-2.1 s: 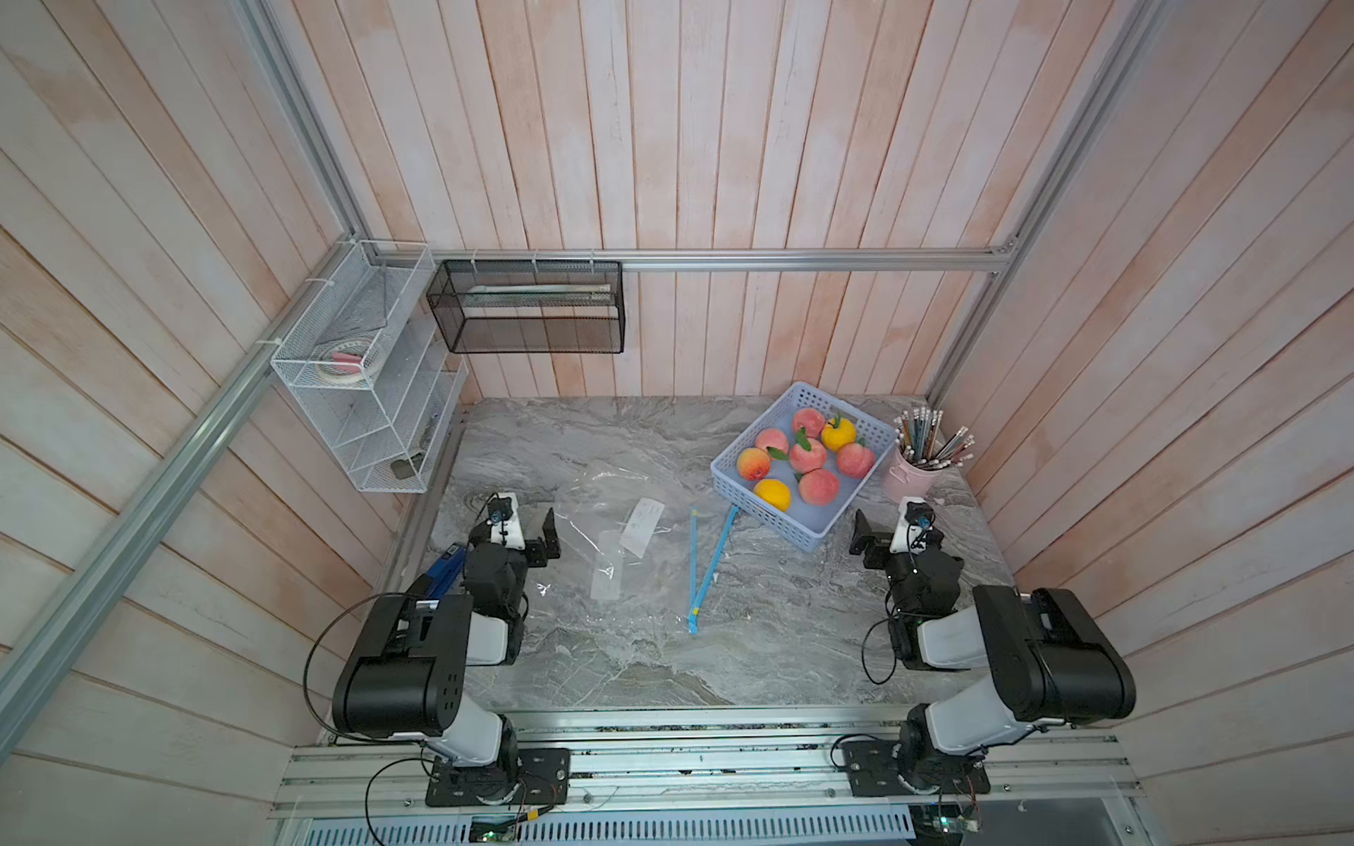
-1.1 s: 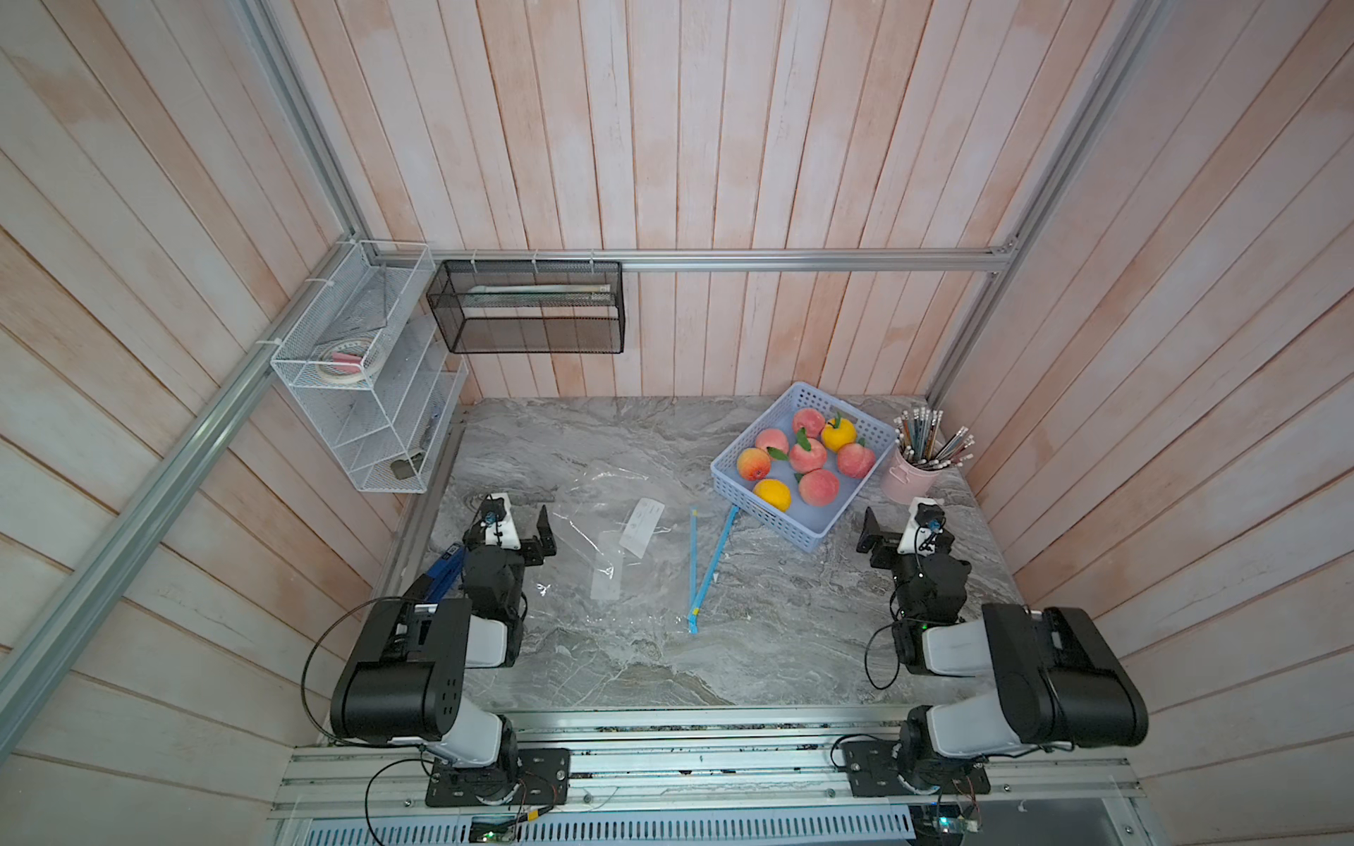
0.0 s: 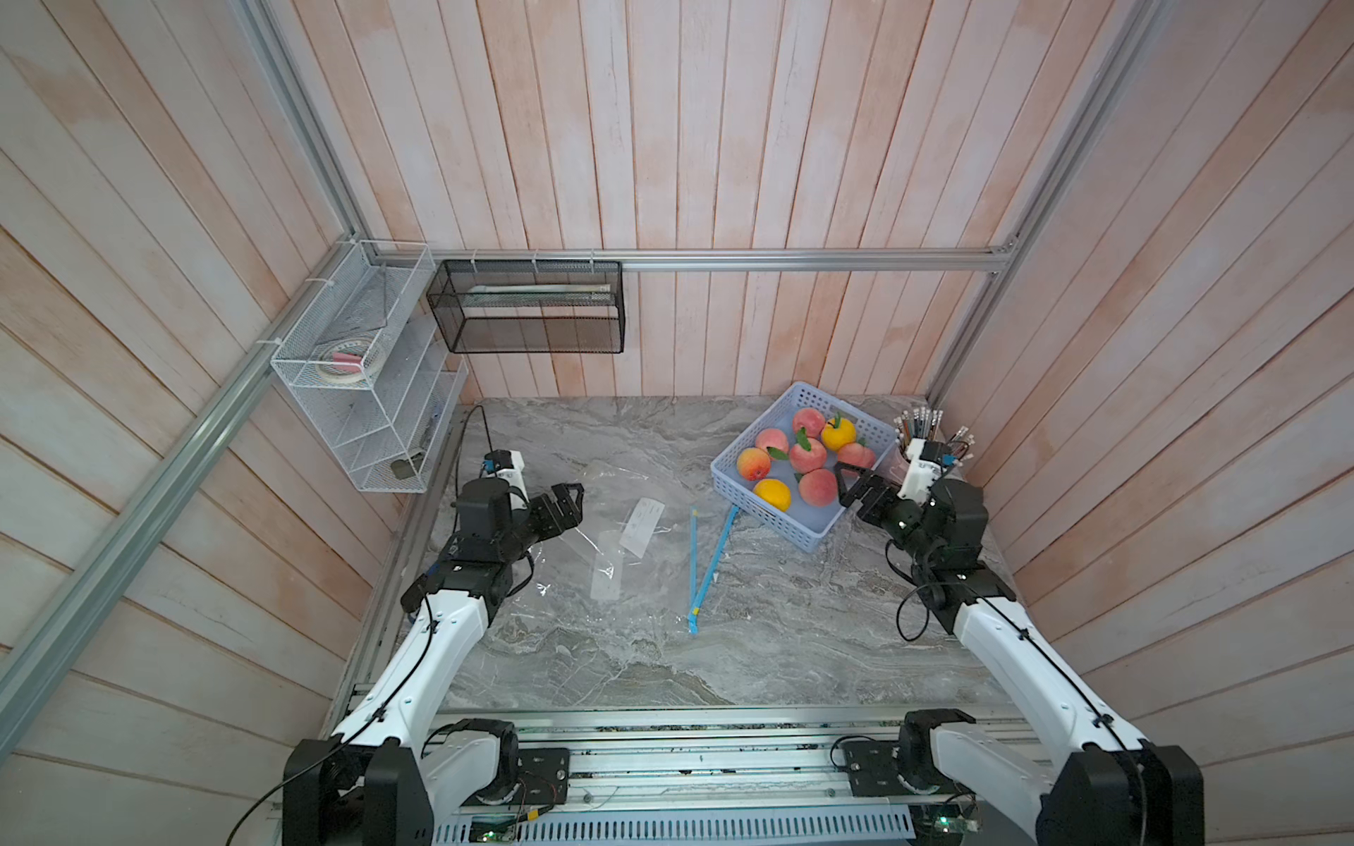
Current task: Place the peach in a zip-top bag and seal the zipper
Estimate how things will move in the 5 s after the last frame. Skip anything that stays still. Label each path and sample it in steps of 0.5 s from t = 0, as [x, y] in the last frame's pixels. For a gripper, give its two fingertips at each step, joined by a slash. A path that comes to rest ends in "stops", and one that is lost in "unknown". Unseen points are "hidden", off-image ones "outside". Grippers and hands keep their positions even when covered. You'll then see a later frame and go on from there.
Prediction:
robot's left gripper: [538, 504]/[581, 489] [590, 510]/[633, 501] [592, 510]/[635, 500] [592, 510]/[635, 500] [593, 511]/[635, 501] [592, 512]/[635, 502] [599, 516]/[640, 506] [607, 523]/[649, 515] [643, 559]/[688, 565] [667, 543]/[695, 543] [685, 536]/[690, 536]
robot's right gripper: [839, 465]/[874, 481] [725, 508]/[748, 518] [717, 535]/[730, 544] [706, 533]/[720, 542] [707, 542]/[721, 551] [707, 540]/[713, 544] [705, 538]/[711, 543] [704, 533]/[705, 533] [690, 506]/[690, 506] stops

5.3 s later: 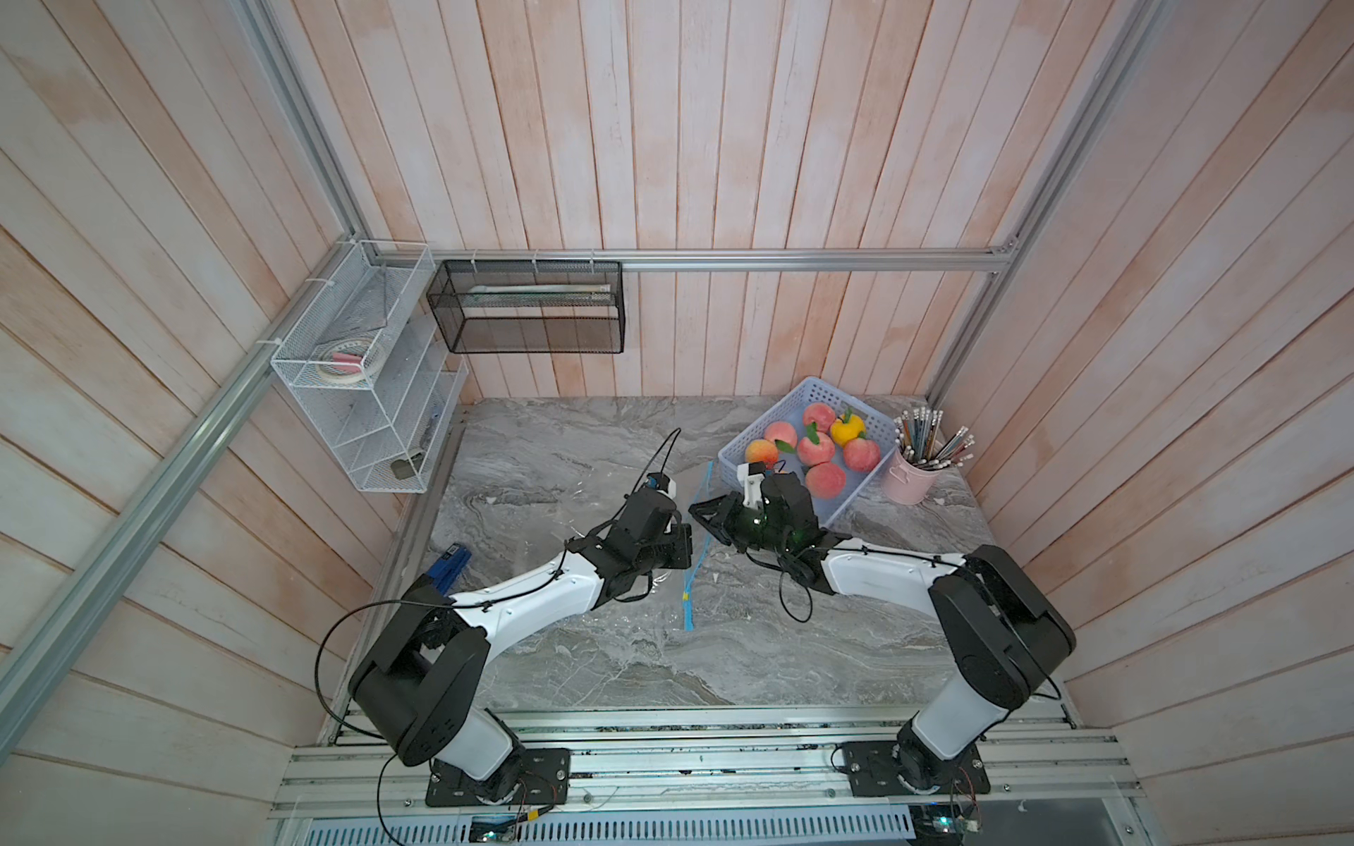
robot's left gripper: [686, 538]/[687, 538] [687, 535]/[688, 535] [688, 534]/[688, 534] [691, 533]/[692, 533] [688, 531]/[693, 531] [683, 525]/[694, 525] [674, 549]/[695, 550] [668, 573]/[689, 572] stops
robot's right gripper: [691, 507]/[694, 512] [724, 498]/[739, 509] [714, 499]/[732, 508] [703, 500]/[718, 505] [705, 507]/[705, 507] [697, 511]/[698, 512] [718, 537]/[729, 542] [711, 552]/[722, 560] [708, 552]/[715, 559] [704, 549]/[711, 556] [704, 541]/[705, 542]

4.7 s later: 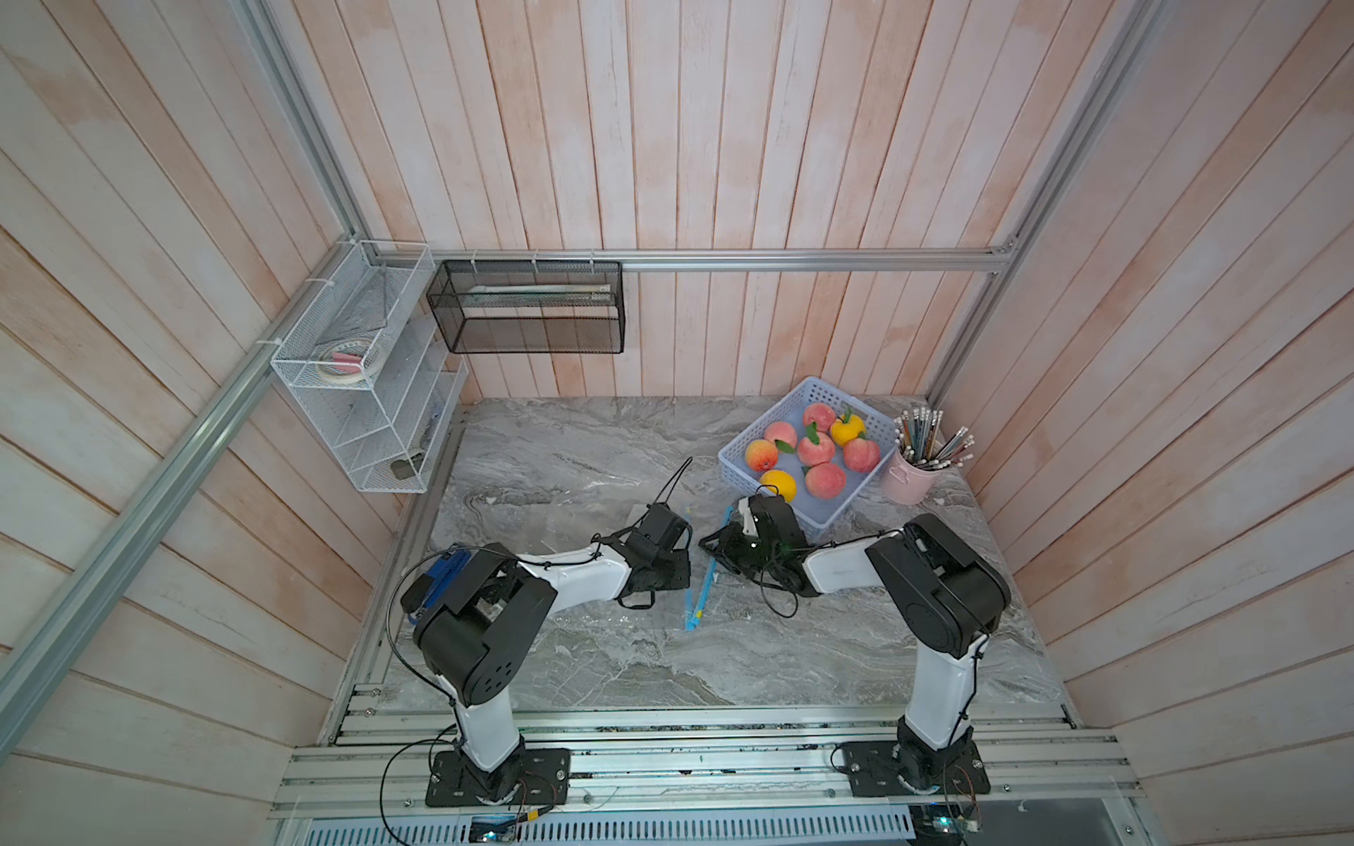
robot's left gripper: [673, 574]/[683, 574] [667, 578]/[679, 578] [669, 577]/[699, 579] [664, 568]/[701, 570] [674, 563]/[679, 563] [673, 555]/[673, 555] [675, 549]/[676, 549] [681, 547]/[682, 547] [676, 540]/[684, 539] [679, 537]/[680, 537] [676, 526]/[677, 526]
robot's right gripper: [700, 543]/[707, 549] [704, 538]/[704, 539] [696, 522]/[696, 522] [687, 527]/[687, 528] [685, 528]/[686, 529] [716, 520]/[729, 533] [709, 515]/[724, 526] [701, 511]/[712, 516] [710, 522]/[711, 523] [706, 527]/[707, 527] [718, 522]/[723, 523]

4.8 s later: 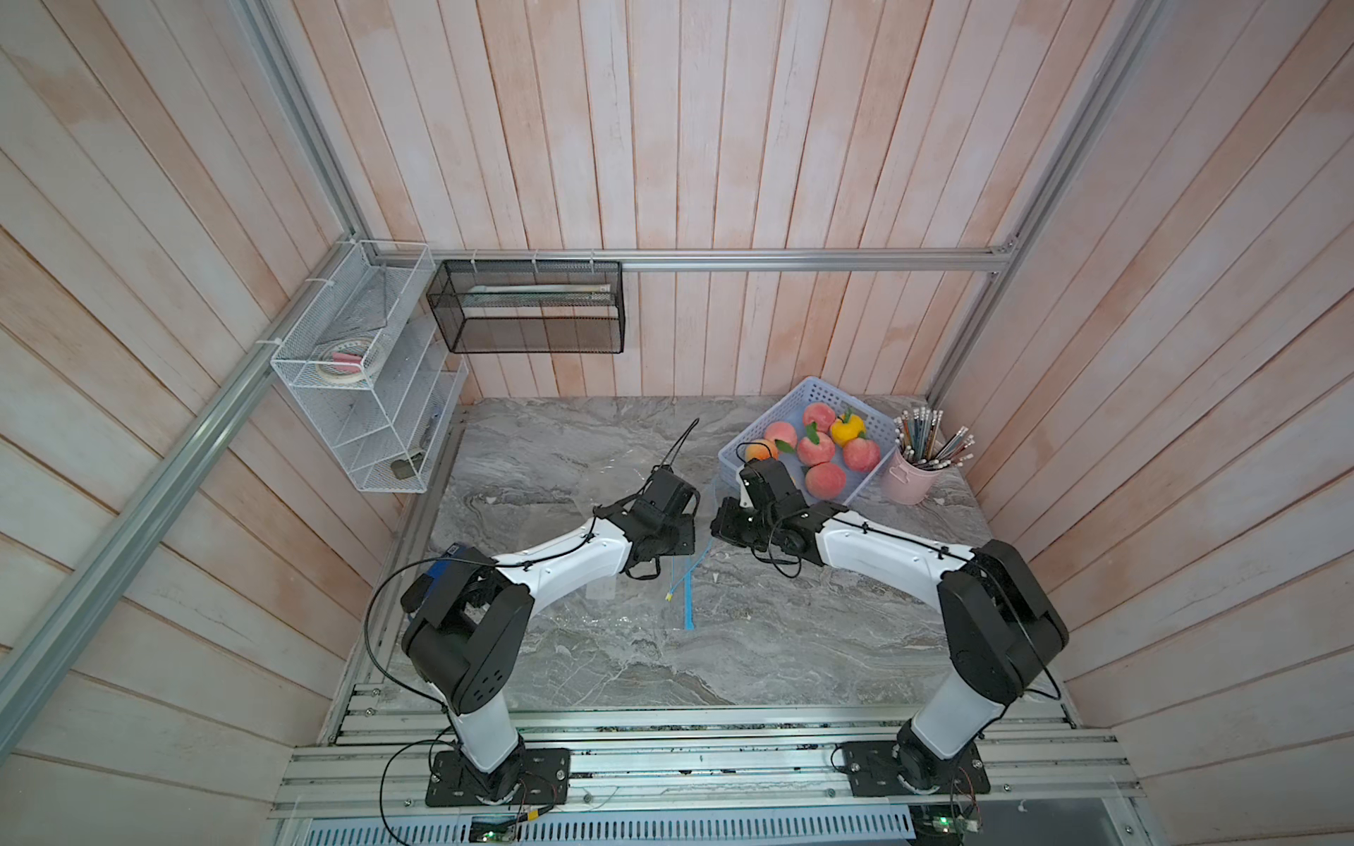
yellow peach: hidden hidden [779, 486] [779, 486] [779, 486] [779, 486] [784, 488] [793, 455] [720, 482] [704, 501] [704, 505]
robot's left gripper: [678, 534]/[679, 534] [665, 508]/[665, 508] [659, 510]/[660, 510] [659, 521]/[660, 521] [669, 520]/[669, 520] [670, 525]/[670, 525] [673, 523]/[674, 523] [679, 526]/[679, 526] [689, 522]/[689, 522] [690, 516]/[691, 516] [688, 497]/[689, 497]
robot's right gripper: [712, 524]/[712, 525] [723, 516]/[734, 520] [724, 482]/[747, 489] [785, 479]/[813, 492] [791, 463]/[829, 479] [772, 461]/[808, 476] [767, 481]/[792, 490] [788, 440]/[809, 449] [707, 469]/[723, 471] [695, 487]/[714, 490] [689, 481]/[722, 483]

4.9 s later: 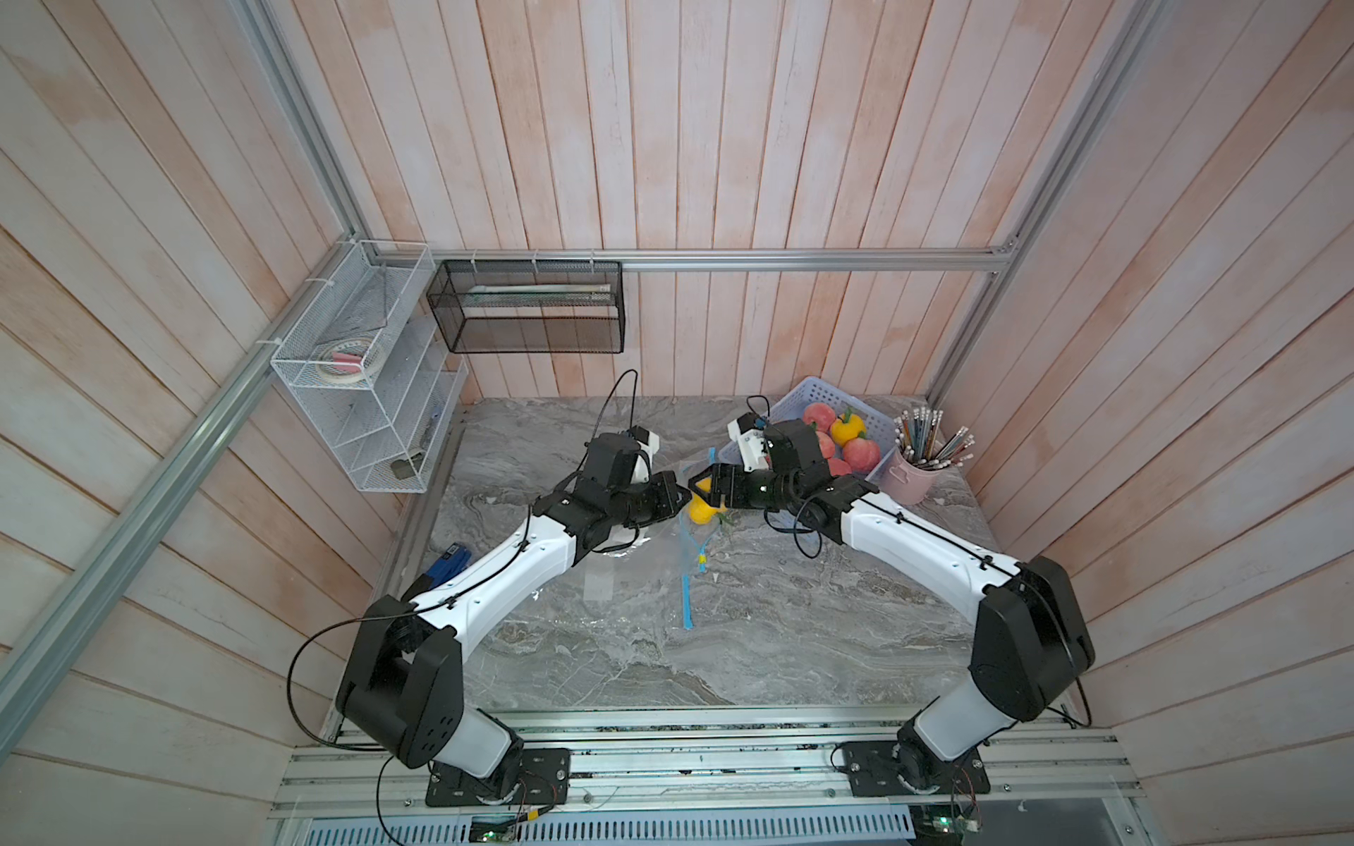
yellow peach: [704, 505] [703, 505] [691, 508] [667, 512] [658, 513] [658, 514] [658, 514] [658, 515] [661, 517] [664, 518] [629, 508]
orange-red peach: [762, 455] [762, 455] [762, 455] [762, 455] [761, 455] [758, 457] [758, 456] [767, 447] [751, 450] [704, 499] [625, 540]
robot's left gripper: [690, 496]/[690, 496] [685, 497]/[685, 497] [689, 491]/[689, 491] [668, 486]/[668, 486] [668, 490]/[669, 489] [669, 493]/[670, 492] [670, 493]/[670, 493] [670, 494]/[670, 494] [682, 495]/[682, 495] [683, 486]/[683, 485] [666, 471]/[667, 470]
robot's right gripper: [690, 483]/[720, 485] [722, 460]/[750, 464] [697, 498]/[729, 499] [762, 441]/[799, 450] [764, 429]/[797, 442] [751, 439]/[782, 451] [744, 449]/[771, 460] [755, 455]/[777, 464] [732, 446]/[753, 448] [694, 462]/[721, 460] [735, 430]/[770, 432]

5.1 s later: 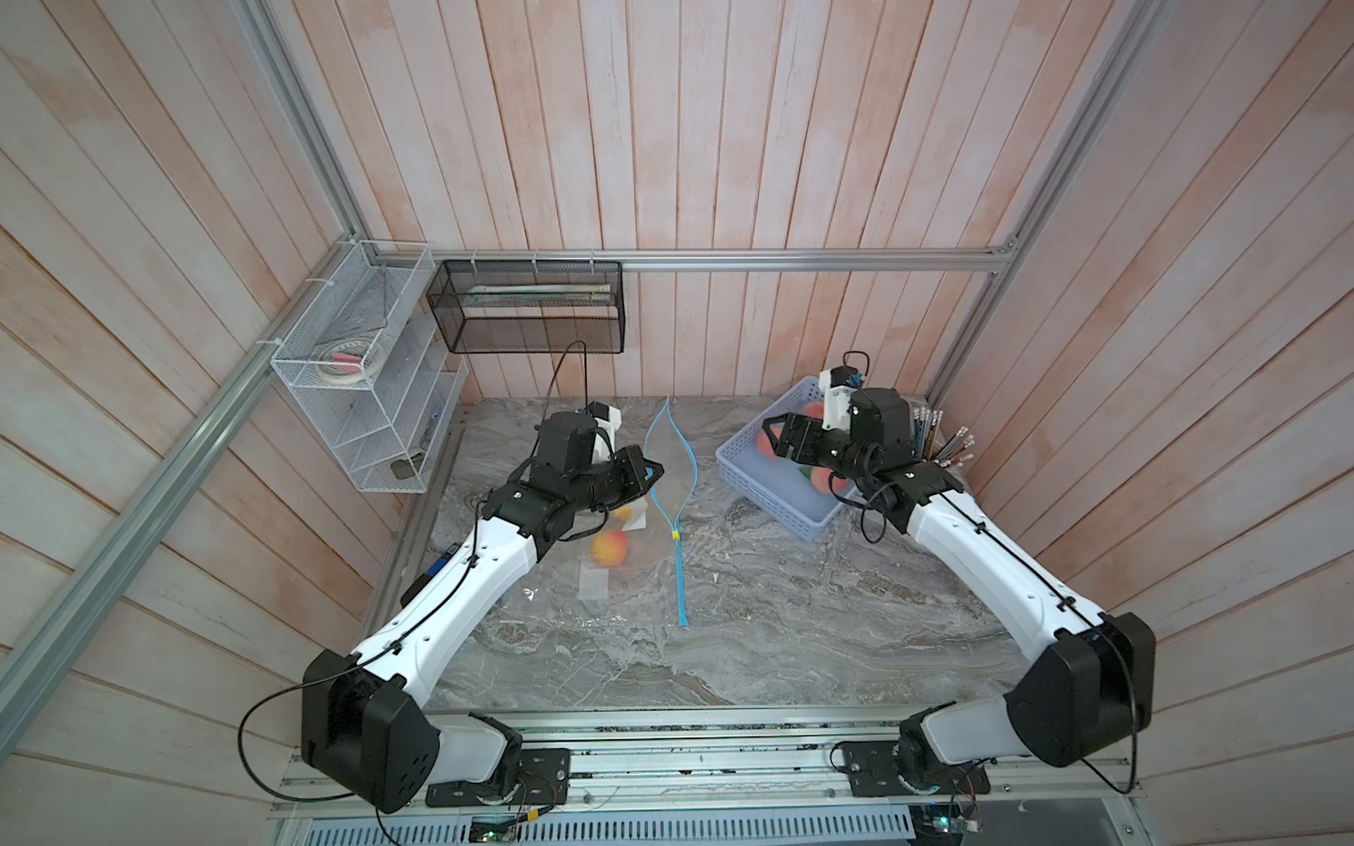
pink peach with green leaf: [827, 478] [827, 478] [825, 478] [787, 471] [748, 464] [715, 467] [715, 484] [673, 505] [644, 523] [634, 529] [633, 529]
robot's left gripper: [662, 470]/[663, 470] [665, 470]/[666, 470] [668, 476]/[669, 476] [671, 480]/[671, 480] [692, 495]/[692, 495] [696, 497]/[696, 497] [686, 475]/[686, 475] stops
robot's right gripper: [765, 424]/[801, 431] [816, 455]/[859, 463] [808, 466]/[846, 468] [807, 457]/[834, 461] [753, 429]/[772, 428] [710, 457]/[726, 454] [705, 468]/[734, 464] [754, 420]/[789, 425] [775, 425]/[811, 434] [766, 428]/[798, 431] [761, 440]/[784, 442]

